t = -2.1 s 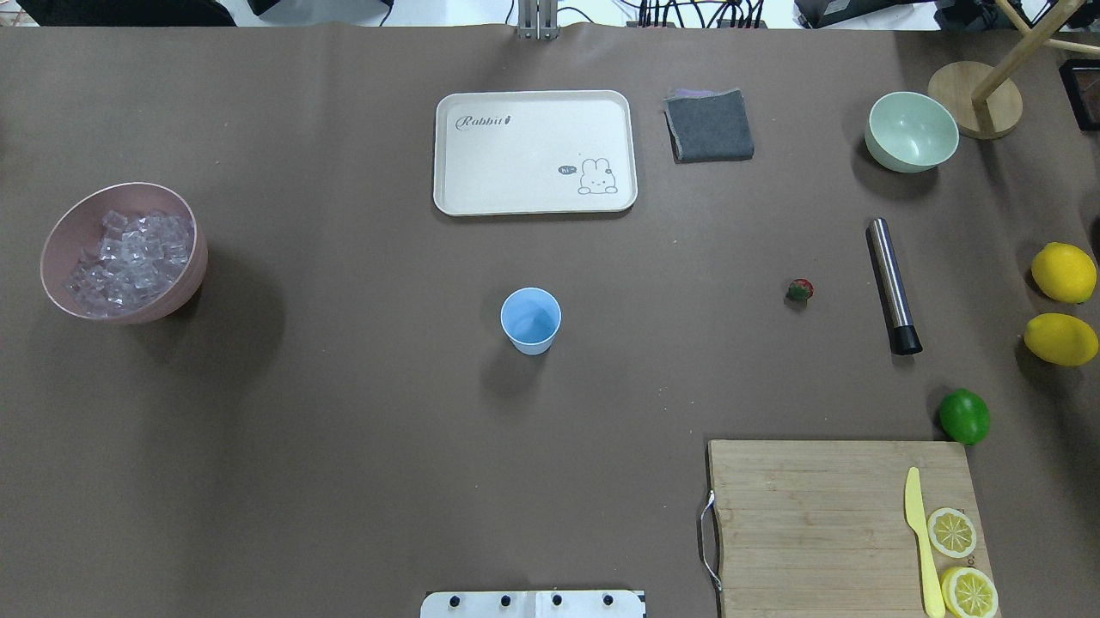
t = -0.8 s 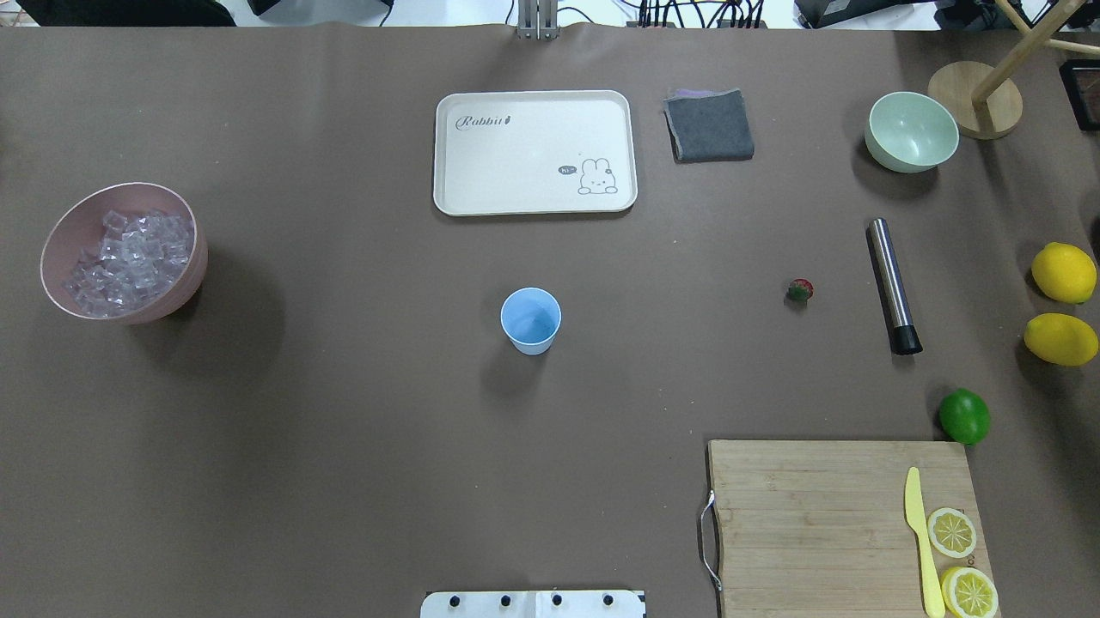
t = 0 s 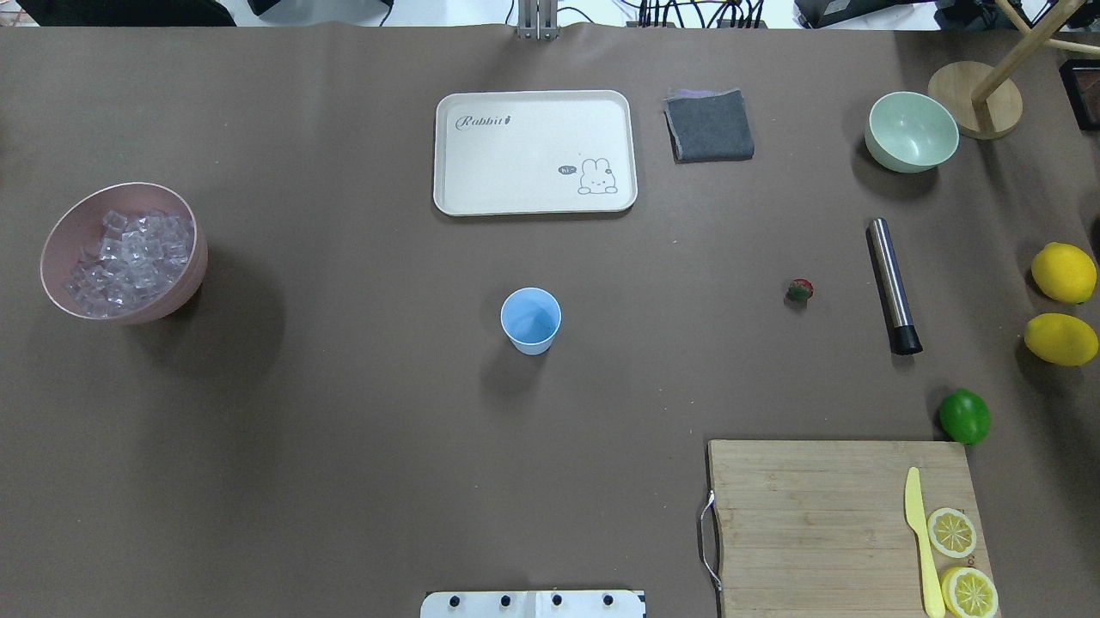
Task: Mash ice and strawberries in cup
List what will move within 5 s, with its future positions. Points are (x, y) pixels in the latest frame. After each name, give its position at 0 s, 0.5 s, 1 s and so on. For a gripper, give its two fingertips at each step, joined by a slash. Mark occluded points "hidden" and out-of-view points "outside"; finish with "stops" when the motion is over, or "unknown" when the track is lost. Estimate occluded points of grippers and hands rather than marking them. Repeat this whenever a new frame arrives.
robot's left gripper: outside outside outside outside (40, 141)/(87, 172) (89, 168)/(132, 205) (114, 194)/(155, 232) (123, 207)/(163, 246) (131, 211)/(165, 245) (143, 227)/(147, 231) (121, 211)/(122, 211)

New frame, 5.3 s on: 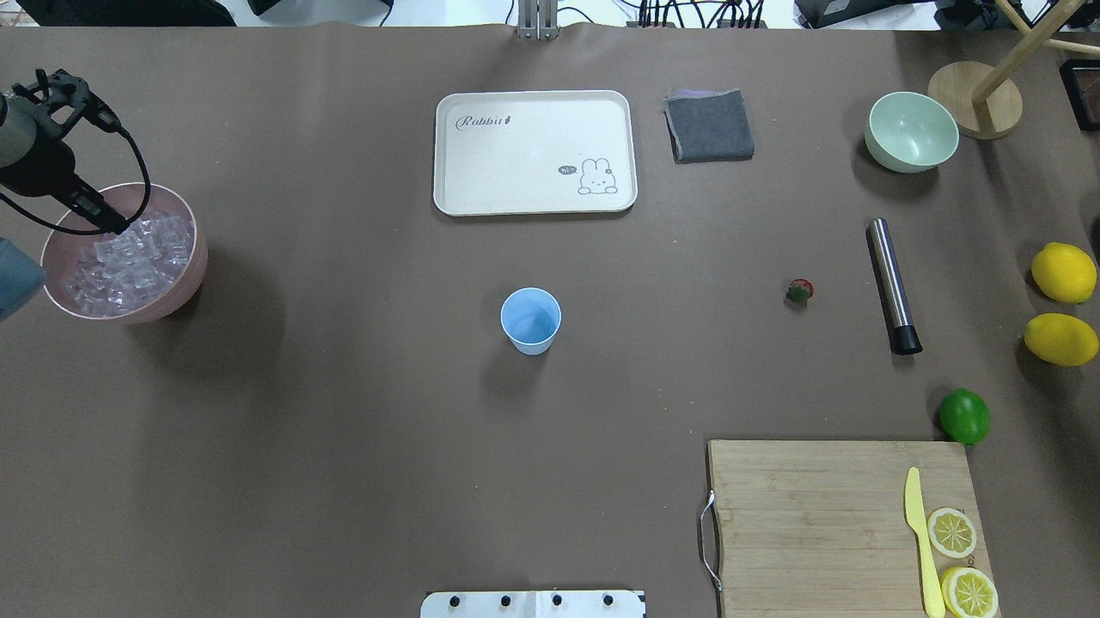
clear ice cube: (144, 263) (144, 263) (144, 263) (144, 263) (143, 259) (133, 246) (113, 224) (148, 187) (292, 213) (412, 276) (486, 305)
robot's left gripper: (104, 211)/(122, 226) (108, 217)/(152, 253) (121, 229)/(164, 266) (113, 228)/(158, 264) (109, 225)/(153, 260) (125, 233)/(140, 245) (105, 213)/(121, 224) (146, 175)/(163, 185) (288, 198)/(304, 205) (403, 263)/(420, 269) (487, 291)/(504, 297)

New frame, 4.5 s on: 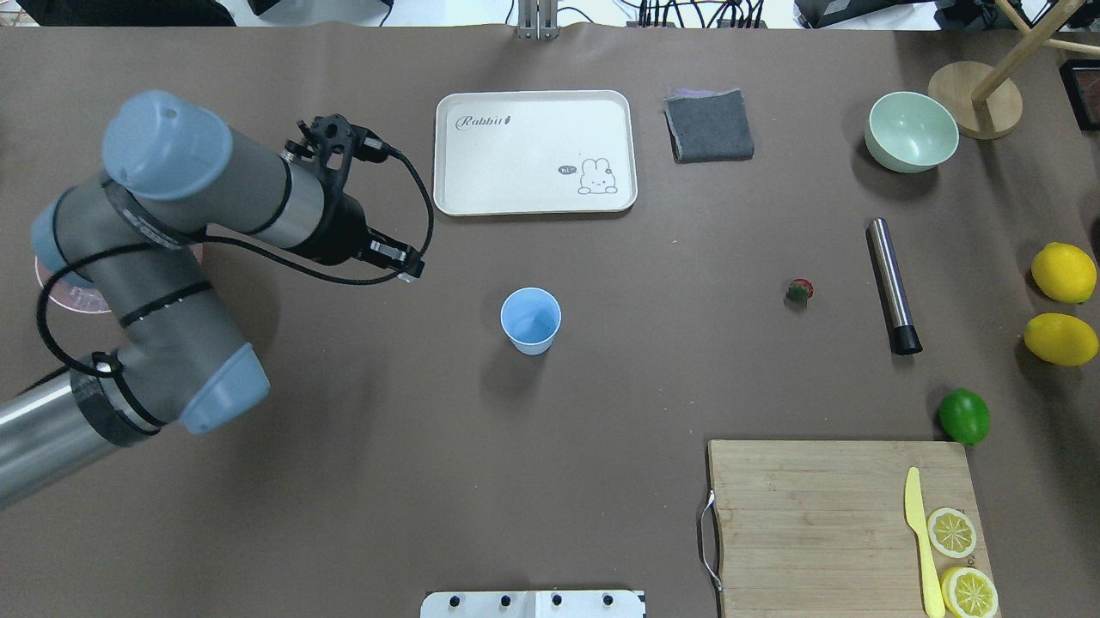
clear ice cube: (407, 275) (484, 305) (528, 320) (526, 326) stops
robot's left gripper: (398, 260)/(415, 266) (484, 291)/(501, 297) (523, 303)/(540, 309) (523, 307)/(553, 319) (481, 267)/(534, 286) (381, 215)/(429, 237) (269, 182)/(308, 212) (155, 161)/(187, 200) (115, 170)/(146, 211) (103, 198)/(135, 239) (118, 225)/(147, 266)

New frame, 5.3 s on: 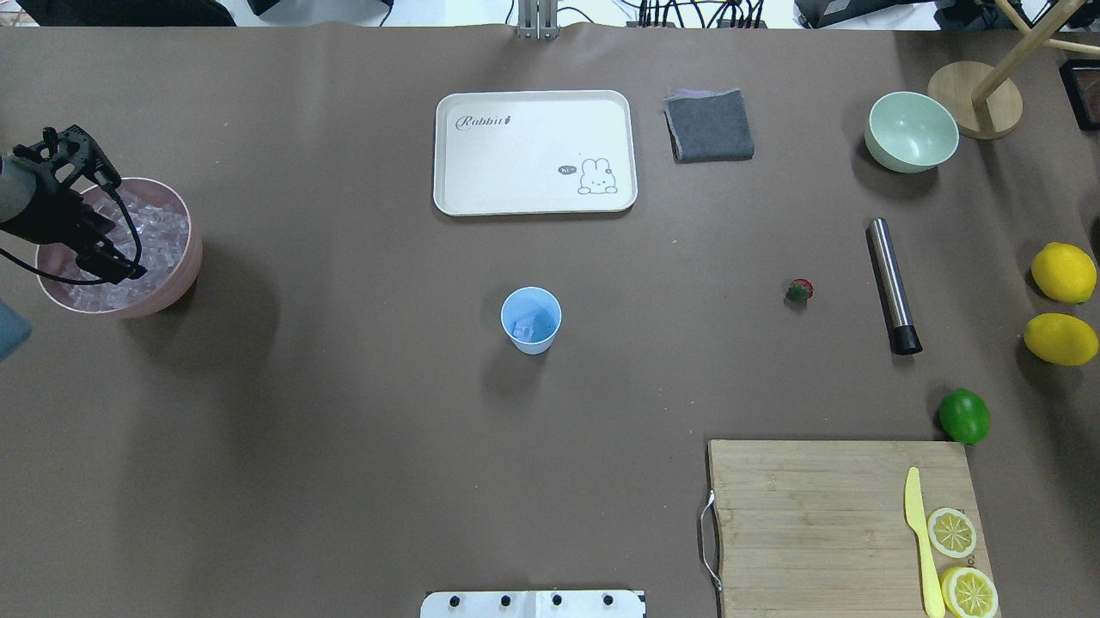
clear ice cube: (136, 268) (133, 260) (137, 241) (143, 221) (179, 198) (277, 186) (395, 231) (489, 278) (526, 315) (536, 322) hidden
robot's left gripper: (114, 232)/(142, 274) (120, 242)/(140, 272) (122, 246)/(137, 266) (113, 228)/(129, 248) (162, 187)/(180, 204) (269, 190)/(290, 202) (390, 235)/(415, 245) (474, 281)/(502, 291) (510, 309)/(538, 320) (520, 320)/(547, 332) (500, 298)/(556, 322)

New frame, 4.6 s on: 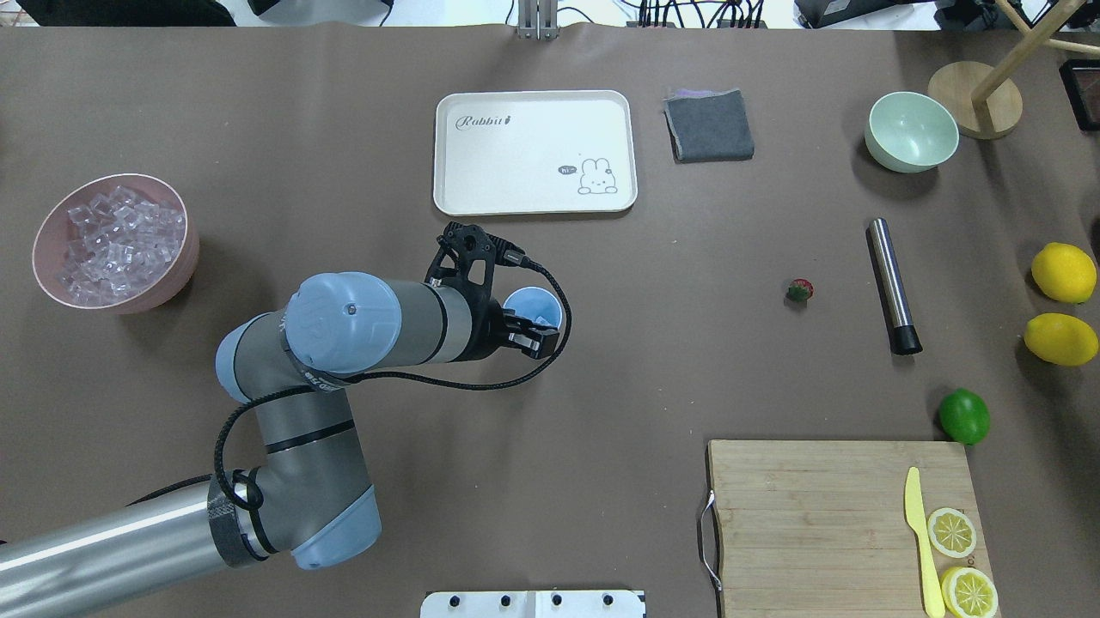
robot's left gripper: (518, 318)/(550, 332) (492, 287)/(549, 311) (410, 226)/(465, 247) (290, 177)/(338, 208) (170, 141)/(211, 179) (63, 107)/(99, 152) outside/(21, 131) outside stops
robot's right gripper: outside outside outside (1089, 180)/outside (995, 191)/(1058, 178) (883, 215)/(948, 207) (803, 263)/(868, 259) (772, 281)/(836, 284) (777, 276)/(840, 285) (776, 278)/(834, 287) (774, 278)/(826, 288)

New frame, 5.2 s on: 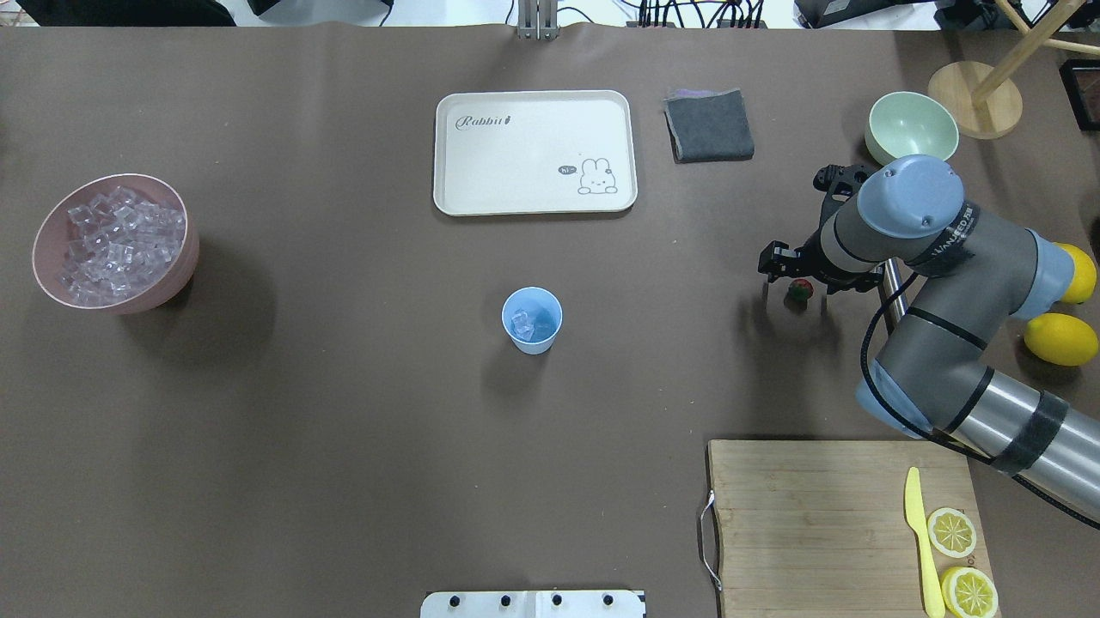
red strawberry: (799, 290) (799, 290) (798, 288) (796, 284) (781, 268) (738, 243) (670, 259) (603, 275) (565, 292) (551, 299) (540, 311)
robot's right gripper: (772, 277)/(827, 288) (776, 279)/(826, 288) (779, 282)/(819, 290) (787, 285)/(809, 289) (774, 266)/(797, 270) (723, 227)/(746, 231) (631, 228)/(656, 231) (571, 266)/(596, 266) (548, 289)/(573, 287) (534, 294)/(558, 291) (524, 307)/(548, 302)

